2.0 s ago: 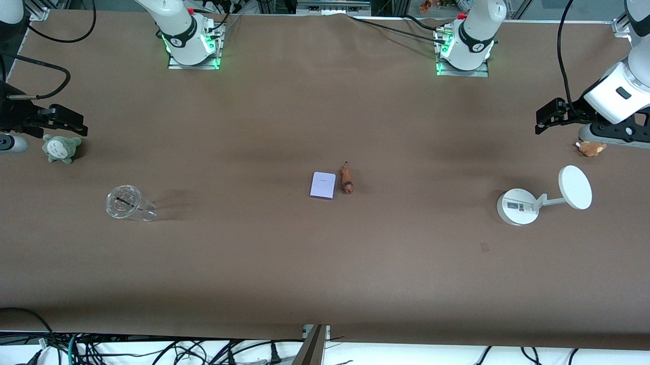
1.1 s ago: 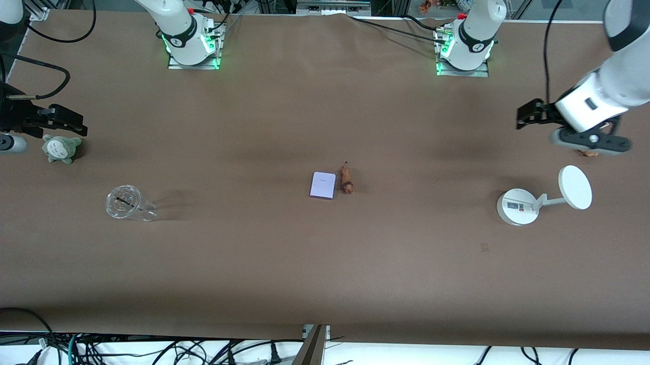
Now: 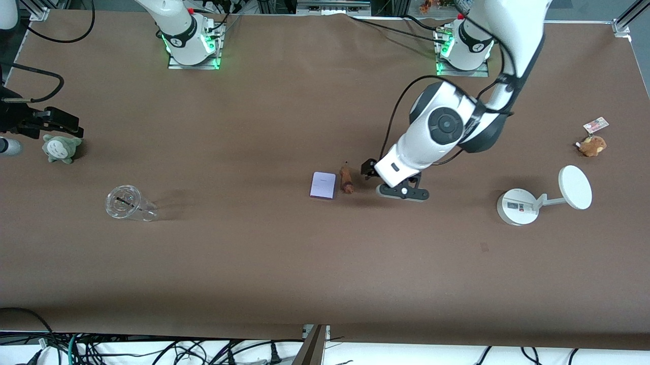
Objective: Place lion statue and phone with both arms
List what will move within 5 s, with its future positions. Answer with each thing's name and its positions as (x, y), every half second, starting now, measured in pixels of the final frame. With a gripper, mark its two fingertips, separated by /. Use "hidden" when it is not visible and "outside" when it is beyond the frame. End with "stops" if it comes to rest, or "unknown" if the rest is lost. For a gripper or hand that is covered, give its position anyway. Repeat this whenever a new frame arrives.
brown lion statue: (346, 179) (346, 179) hidden hidden hidden hidden hidden (484, 202) stops
robot's left gripper: (367, 176)/(396, 180) (346, 179)/(374, 181) (334, 179)/(360, 178) (342, 183)/(352, 184) (381, 184)/(392, 183) (448, 200)/(460, 198) (480, 206)/(491, 206) (478, 206)/(491, 206) (477, 206)/(506, 206) (508, 193)/(544, 191) (542, 159)/(585, 157)
robot's right gripper: (41, 135)/(81, 134) (59, 145)/(97, 144) (65, 148)/(102, 146) (99, 159)/(136, 157) (168, 180)/(202, 182) (243, 185)/(273, 190) (294, 178)/(321, 184) (310, 180)/(336, 185) stops

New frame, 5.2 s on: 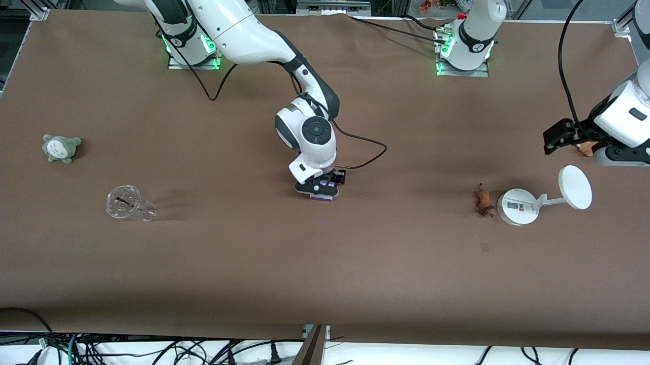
lavender folded phone: (323, 187) (289, 202) (244, 217) (198, 225) (193, 217) (191, 213) (189, 208) stops
robot's left gripper: (548, 149)/(592, 150) (554, 133)/(597, 133) (550, 134)/(593, 135) (546, 135)/(588, 135) stops
robot's right gripper: (313, 181)/(335, 185) (300, 195)/(323, 197) (222, 219)/(247, 220) (181, 221)/(206, 220) (179, 209)/(203, 208) (178, 203)/(201, 202) (177, 203)/(199, 201) (171, 204)/(198, 202) (141, 210)/(173, 207) (75, 190)/(113, 187) (65, 160)/(106, 154)

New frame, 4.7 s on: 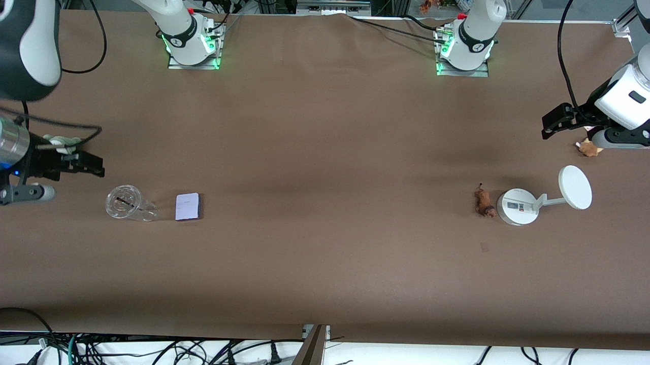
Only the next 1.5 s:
robot's right gripper: (61, 177)/(102, 174) (48, 139)/(90, 134) (49, 127)/(90, 122) (49, 128)/(90, 123)

